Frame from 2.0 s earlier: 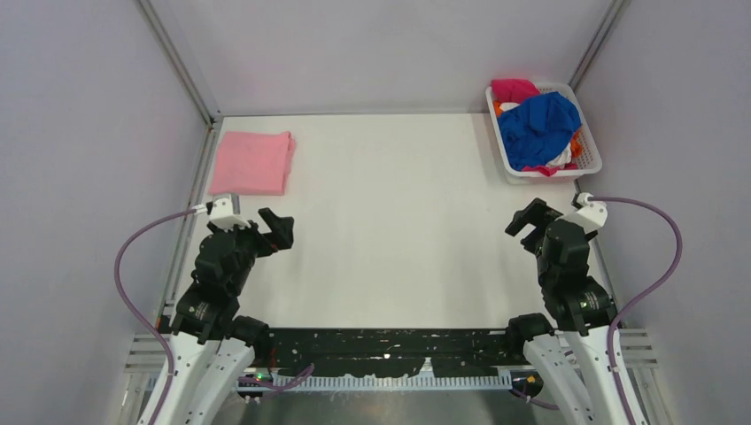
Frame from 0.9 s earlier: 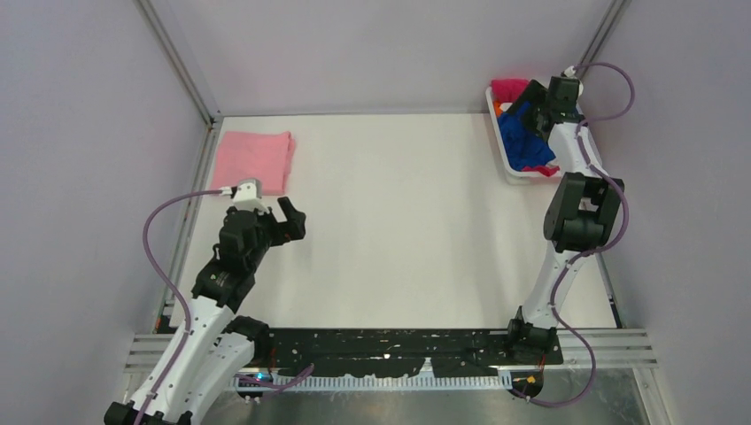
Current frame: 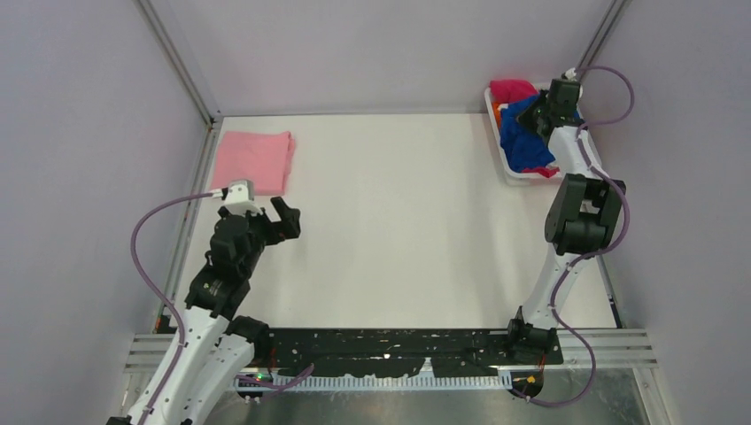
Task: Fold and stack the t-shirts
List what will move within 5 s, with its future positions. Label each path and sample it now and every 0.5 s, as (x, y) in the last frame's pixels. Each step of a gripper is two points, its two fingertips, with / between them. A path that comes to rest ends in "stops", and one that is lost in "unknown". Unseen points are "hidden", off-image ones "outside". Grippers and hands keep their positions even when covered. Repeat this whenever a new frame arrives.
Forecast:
blue printed t-shirt: (535, 129) (511, 103) (401, 150) (413, 231) (415, 239) (415, 239) (415, 239) (414, 238) (414, 233) (429, 206) (426, 197)
robot's left gripper: (262, 215)/(297, 209) (260, 215)/(294, 209) (264, 220)/(296, 214) (290, 232)/(319, 226) (325, 280)/(352, 284) (341, 274)/(364, 278) (354, 272)/(354, 272) (352, 272)/(352, 272) (338, 255)/(338, 255) (294, 169)/(294, 169) (193, 151)/(194, 151)
robot's right gripper: (515, 117)/(517, 119) (524, 47)/(527, 48) (425, 85)/(427, 84) (447, 208)/(475, 220) (472, 210)/(502, 219) (433, 242)/(465, 245) (427, 228)/(453, 237) (437, 227)/(449, 232) (457, 219)/(458, 220) (522, 165)/(524, 166) (614, 147)/(616, 147)

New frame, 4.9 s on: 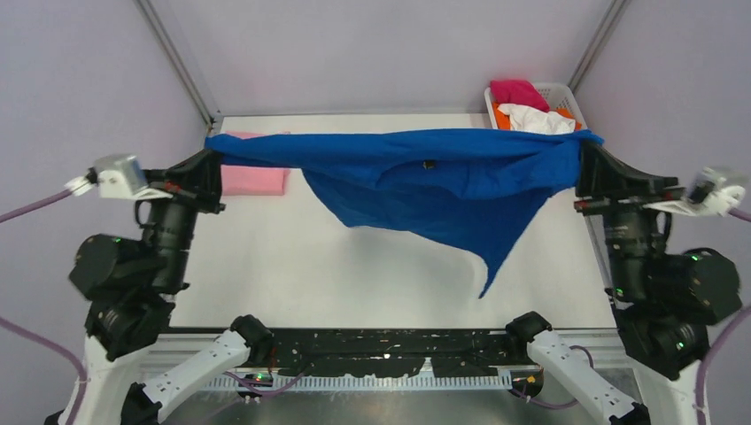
blue printed t-shirt: (427, 184) (427, 225) (434, 232) (423, 222) (419, 217) (419, 217) (421, 212) (422, 204) stops
robot's left gripper: (219, 143)/(220, 143) (164, 181)/(165, 182) (269, 165)/(270, 165) (279, 217)/(310, 208) (302, 201)/(331, 194) (321, 222)/(348, 214) (345, 257)/(372, 254) (364, 251)/(391, 249) (328, 294)/(357, 304) (334, 299)/(350, 304) (355, 292)/(357, 293)
robot's right gripper: (585, 136)/(587, 136) (652, 170)/(654, 168) (501, 84)/(503, 84) (409, 134)/(437, 132) (430, 176)/(462, 177) (425, 236)/(454, 240) (419, 191)/(447, 199) (410, 168)/(437, 174) (454, 198)/(484, 208) (472, 219)/(502, 232) (473, 225)/(504, 238)

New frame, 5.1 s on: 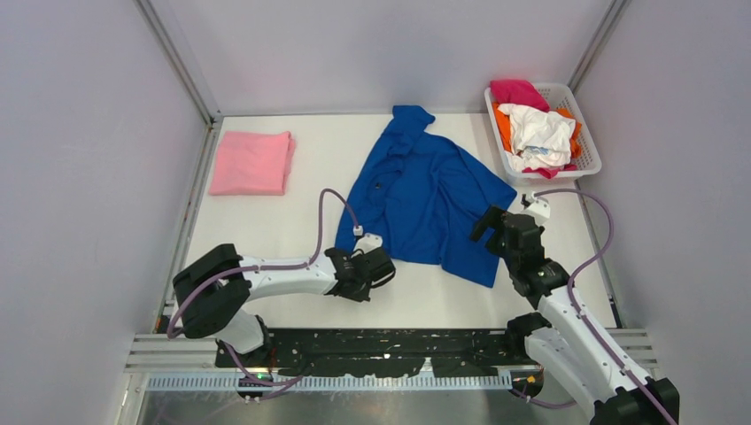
blue printed t-shirt: (422, 203) (424, 201) (424, 201) (424, 201) (424, 201) (415, 216) (405, 232) (392, 255) stops
robot's left gripper: (357, 291)/(357, 292) (354, 276)/(355, 276) (351, 263)/(352, 263) (348, 263)/(349, 263) (346, 262)/(347, 262) (333, 237)/(333, 237) (266, 168)/(267, 168) (117, 191)/(118, 192) (81, 214)/(82, 215) (277, 111)/(278, 111) (299, 127)/(331, 125)
robot's right gripper: (474, 225)/(504, 238) (472, 257)/(504, 270) (470, 276)/(497, 289) (471, 274)/(495, 285) (475, 271)/(486, 276) (475, 240)/(476, 241) (543, 165)/(545, 166) (614, 169)/(615, 169) (637, 186)/(638, 186) (519, 152)/(521, 153) (471, 157)/(500, 170)

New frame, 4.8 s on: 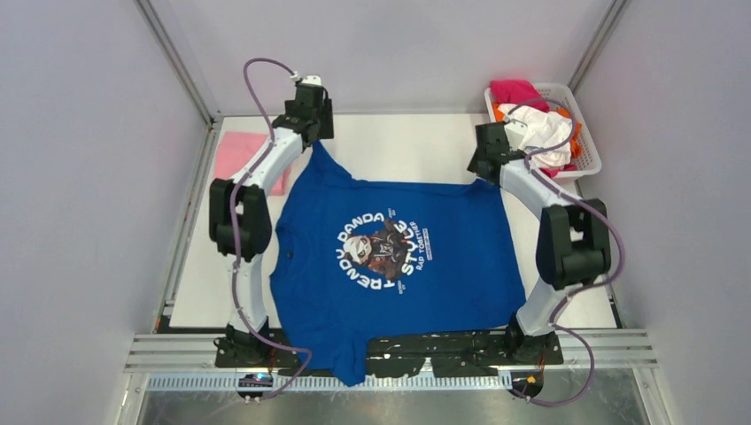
blue printed t-shirt: (390, 261) (390, 261) (390, 261) (390, 261) (390, 261) (390, 261) (390, 261) (390, 261) (390, 261) (389, 274) (388, 276)
robot's left gripper: (300, 130)/(325, 129) (308, 154)/(339, 147) (330, 182)/(355, 170) (328, 184)/(353, 170) (328, 183)/(353, 169) (336, 170)/(358, 155) (342, 157)/(361, 142) (327, 179)/(348, 164) (330, 187)/(350, 172) (326, 215)/(347, 201) (329, 218)/(350, 204)
robot's right gripper: (478, 167)/(501, 177) (464, 161)/(493, 174) (450, 178)/(478, 190) (448, 181)/(474, 193) (451, 180)/(477, 193) (451, 178)/(477, 191) (452, 180)/(478, 193) (452, 180)/(477, 193) (450, 192)/(476, 206) (450, 226)/(477, 240) (456, 235)/(484, 250)

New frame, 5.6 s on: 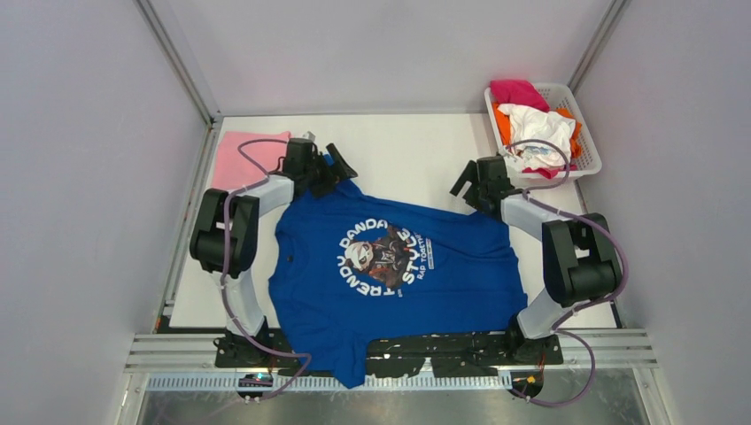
robot's left gripper: (335, 188)/(355, 174) (335, 178)/(356, 166) (325, 199)/(344, 188) (330, 194)/(342, 187) (331, 192)/(341, 186) (335, 192)/(342, 188) (340, 190)/(340, 189) (350, 176)/(351, 175) (368, 148)/(388, 137) (342, 169)/(370, 159) (329, 225)/(356, 215)
robot's right gripper: (456, 190)/(482, 205) (457, 171)/(483, 185) (414, 173)/(445, 169) (424, 183)/(455, 181) (430, 183)/(461, 181) (433, 183)/(465, 182) (439, 182)/(471, 182) (446, 183)/(478, 184) (451, 181)/(484, 183) (469, 206)/(499, 219) (461, 223)/(488, 238)

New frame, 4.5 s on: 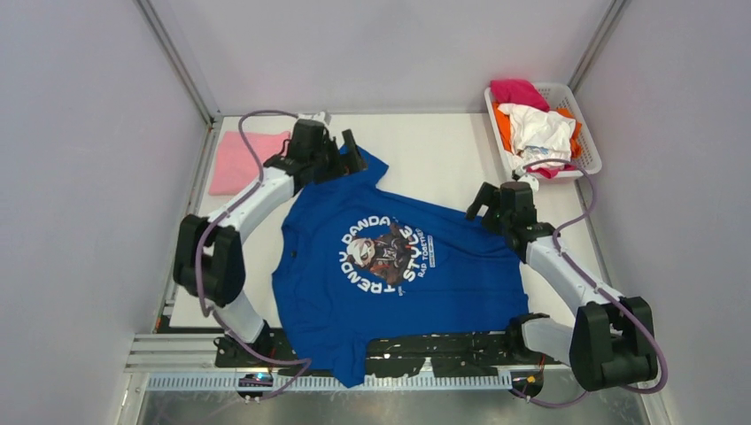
blue printed t-shirt: (388, 263) (388, 263) (392, 258) (392, 257) (393, 255) (393, 253) (393, 239) (393, 224) (393, 211) stops
robot's left gripper: (339, 175)/(367, 166) (328, 223)/(355, 214) (322, 221)/(348, 210) (317, 212)/(346, 203) (321, 212)/(352, 211) (320, 203)/(350, 199) (327, 183)/(354, 177) (335, 168)/(357, 154) (335, 147)/(352, 129) (327, 137)/(349, 122) (323, 236)/(356, 236)
robot's right gripper: (469, 211)/(498, 224) (460, 219)/(487, 234) (457, 154)/(482, 169) (454, 165)/(483, 175) (451, 222)/(482, 228) (448, 213)/(478, 219) (447, 195)/(476, 203) (446, 181)/(473, 190) (444, 166)/(469, 176) (450, 160)/(477, 170) (473, 207)/(501, 222)

